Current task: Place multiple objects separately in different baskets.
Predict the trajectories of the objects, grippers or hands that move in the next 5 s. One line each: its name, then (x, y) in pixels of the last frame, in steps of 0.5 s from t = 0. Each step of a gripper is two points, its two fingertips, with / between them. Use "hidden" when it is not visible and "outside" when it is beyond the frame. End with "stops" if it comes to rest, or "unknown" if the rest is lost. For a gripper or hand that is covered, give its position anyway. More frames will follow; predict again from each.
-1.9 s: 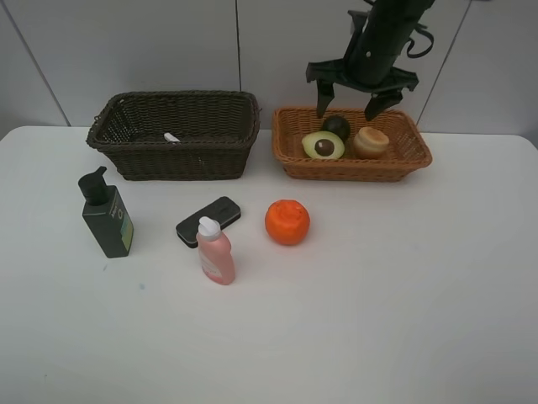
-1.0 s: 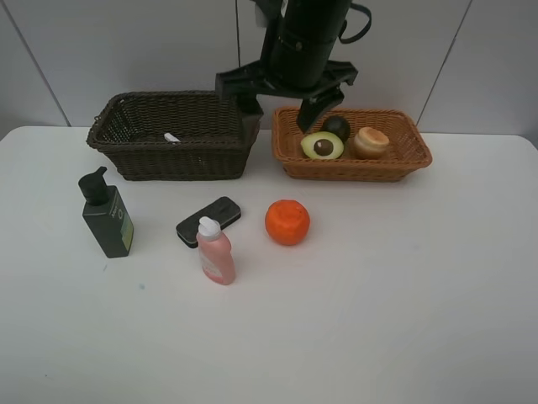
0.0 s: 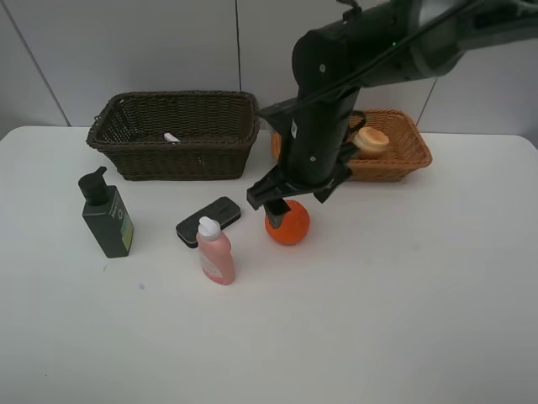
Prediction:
orange fruit: (288, 222) (288, 222) (288, 222) (288, 222) (288, 222) (291, 211) (309, 154) (354, 96) (360, 120) (359, 130) (356, 139)
right gripper: (275, 227)/(322, 202) (275, 237)/(316, 208) (276, 232)/(315, 204) (272, 242)/(311, 212) (273, 241)/(310, 212) (277, 229)/(313, 202) (290, 169)/(330, 145) (332, 106)/(378, 94) (339, 127)/(382, 119) (338, 137)/(380, 129) (335, 138)/(382, 129)

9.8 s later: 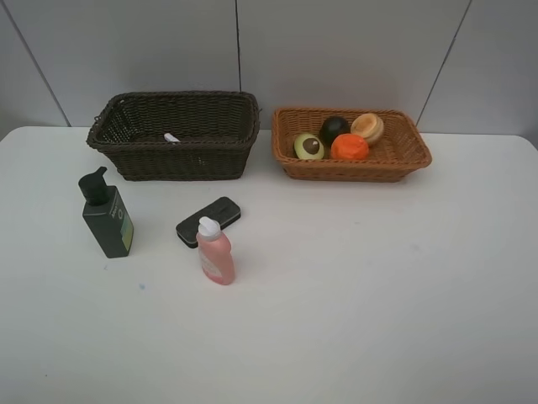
dark green pump bottle: (107, 215) (107, 215) (107, 215) (107, 215) (107, 215) (107, 215) (107, 215) (103, 208) (97, 196) (90, 185) (108, 143)
left gripper: outside outside outside outside (45, 201)/(114, 194) (68, 223)/(131, 218) (75, 228)/(136, 225) (75, 221)/(130, 218) (71, 207)/(118, 205) (68, 193)/(107, 192) (88, 149)/(122, 148)

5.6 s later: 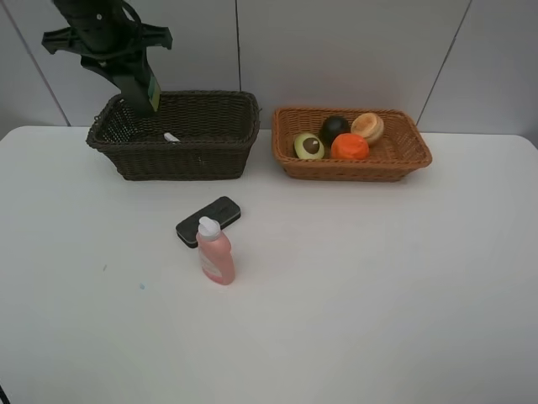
dark green pump bottle: (137, 82) (152, 116) (161, 117) (157, 118) (170, 128) (205, 133) (205, 133) (205, 133) (205, 133) hidden hidden
left gripper: (120, 88)/(148, 86) (136, 119)/(163, 119) (145, 123)/(171, 120) (141, 121)/(169, 120) (127, 124)/(177, 122) (125, 115)/(177, 115) (130, 84)/(187, 93) (172, 103)/(222, 122) (194, 127)/(231, 157) (195, 164)/(235, 194) (194, 188)/(236, 215)

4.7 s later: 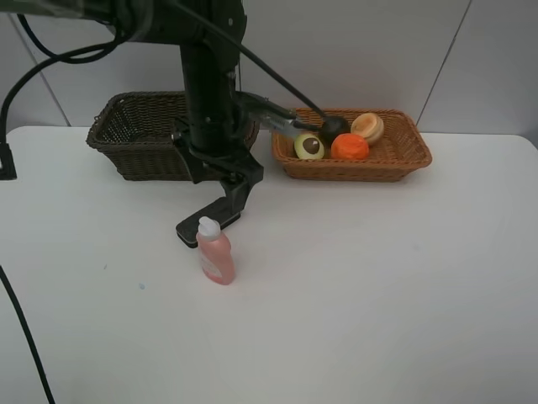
black board eraser: (208, 221) (208, 221) (208, 221) (208, 221) (208, 221) (208, 221) (205, 221) (208, 203) (205, 142) (182, 96) (138, 77)
left gripper: (196, 183)/(238, 211) (193, 192)/(234, 219) (190, 200)/(230, 226) (188, 209)/(226, 234) (188, 211)/(227, 235) (189, 213)/(226, 235) (194, 214)/(217, 230) (196, 199)/(219, 216) (192, 138)/(219, 154) (167, 94)/(197, 104) (122, 79)/(155, 83)

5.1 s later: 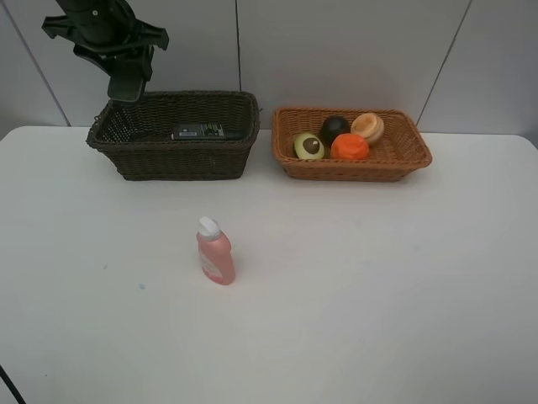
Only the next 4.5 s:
black board eraser: (131, 75) (137, 119) (139, 120) (156, 133) (160, 136) stops
left gripper: (114, 77)/(148, 80) (121, 120)/(153, 123) (124, 120)/(156, 124) (116, 120)/(163, 126) (145, 95)/(173, 107) (179, 95)/(194, 111) (213, 146)/(222, 132) (215, 207)/(237, 164) (186, 251)/(233, 207) (192, 265)/(239, 224)

